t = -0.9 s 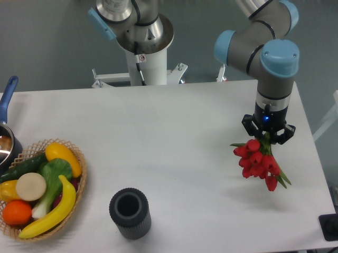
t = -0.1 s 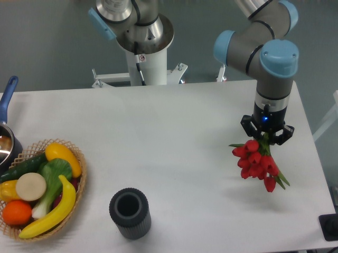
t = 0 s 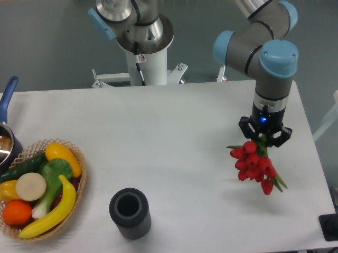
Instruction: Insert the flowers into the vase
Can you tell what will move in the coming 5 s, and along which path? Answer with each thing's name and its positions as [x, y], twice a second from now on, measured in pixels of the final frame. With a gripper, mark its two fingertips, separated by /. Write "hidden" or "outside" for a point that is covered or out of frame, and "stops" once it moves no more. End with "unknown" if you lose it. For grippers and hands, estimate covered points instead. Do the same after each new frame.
red tulip bouquet: [257, 160] [233, 182] [204, 191] [171, 166] [139, 149] [122, 155] [113, 168] [111, 180] [116, 190] [119, 196] [119, 196]
gripper: [263, 147]/[262, 147] [232, 172]/[231, 171] [202, 187]/[201, 186] [165, 175]/[163, 172] [137, 159]/[134, 156] [115, 164]/[113, 160] [112, 182]/[110, 178] [109, 190]/[107, 186] [116, 201]/[113, 195] [120, 206]/[115, 197] [124, 208]/[115, 192]

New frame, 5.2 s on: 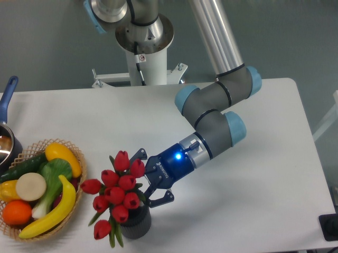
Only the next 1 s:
red tulip bouquet: [119, 197] [124, 209] [124, 210]
gripper: [129, 208]/[117, 187] [142, 209]/[123, 178] [175, 197]/[151, 169]

